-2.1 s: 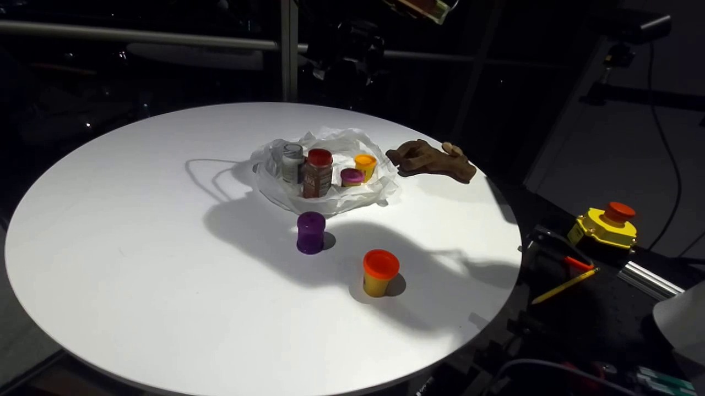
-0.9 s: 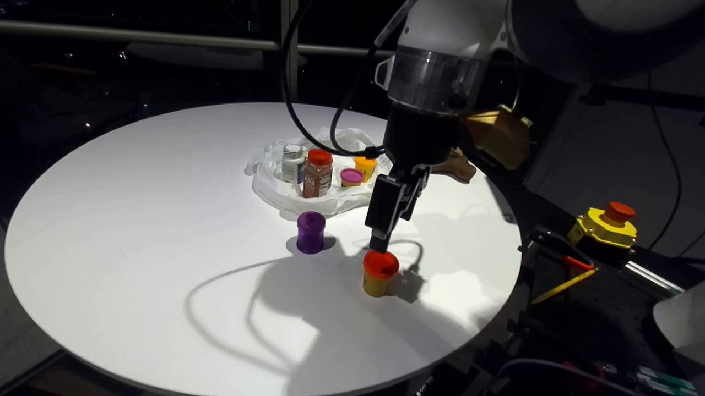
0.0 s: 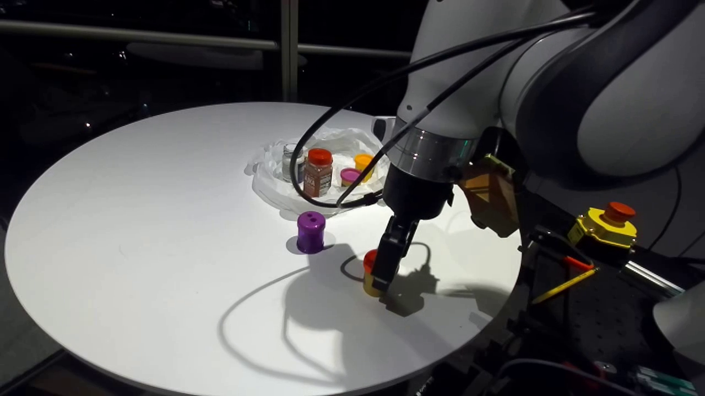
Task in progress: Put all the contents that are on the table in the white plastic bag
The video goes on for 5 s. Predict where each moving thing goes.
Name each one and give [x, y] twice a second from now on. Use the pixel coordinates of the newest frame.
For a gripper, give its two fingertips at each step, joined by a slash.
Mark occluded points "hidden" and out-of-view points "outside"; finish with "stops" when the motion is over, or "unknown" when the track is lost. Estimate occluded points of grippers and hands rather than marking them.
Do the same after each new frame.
yellow tub with red-orange lid: [379, 273] [378, 265] [370, 205] [361, 138] [352, 129] [347, 133] [343, 147] [342, 153] [342, 153] [342, 153] hidden
gripper: [395, 252]/[380, 288] [385, 255]/[376, 276] [378, 198]/[367, 215] [369, 120]/[356, 129] [362, 121]/[349, 127] [351, 130]/[338, 135] [350, 143]/[336, 149] [335, 111]/[308, 117] [324, 115]/[291, 121] [342, 185]/[316, 207] [348, 211]/[330, 240]

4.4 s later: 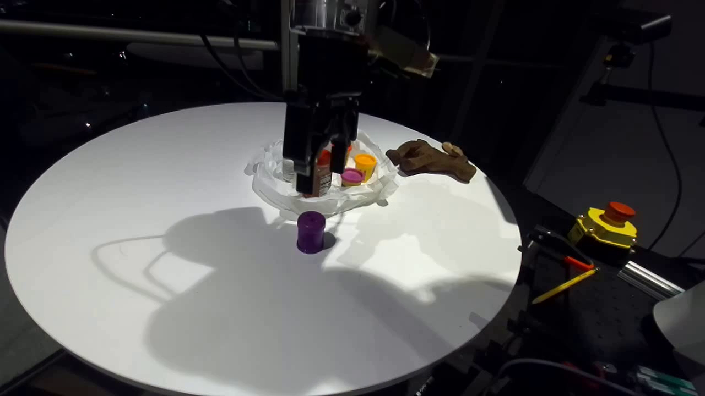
purple plastic container: [311, 233] [311, 233] [311, 233] [309, 226] [303, 189] [297, 152] [300, 123] [327, 113] [344, 127] [344, 155] [341, 166]
gripper: [336, 172]/[308, 191] [350, 210]/[330, 238] [336, 208]/[318, 237] [327, 206]/[310, 233] [319, 218]/[309, 233] [308, 196]/[297, 209] [316, 92]/[300, 97] [349, 76]/[334, 80] [355, 123]/[341, 129] [354, 149]/[341, 155] [355, 154]/[336, 161]

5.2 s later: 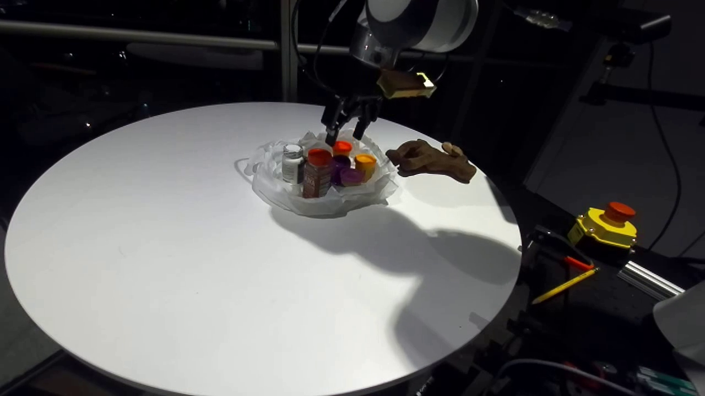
brown plush toy: [431, 161] [431, 161] [431, 161] [431, 161] [428, 154] [431, 153] [425, 147] [402, 111] [369, 113] [343, 141] [335, 152]
gripper: [355, 139]/[331, 145] [417, 104]/[394, 108] [455, 125]/[437, 130] [435, 154]/[416, 160] [430, 150]/[410, 157] [435, 151]/[420, 156] [430, 139]/[427, 140] [419, 89]/[415, 90] [370, 101]/[367, 102] [345, 138]/[343, 139] [346, 135]/[334, 139]

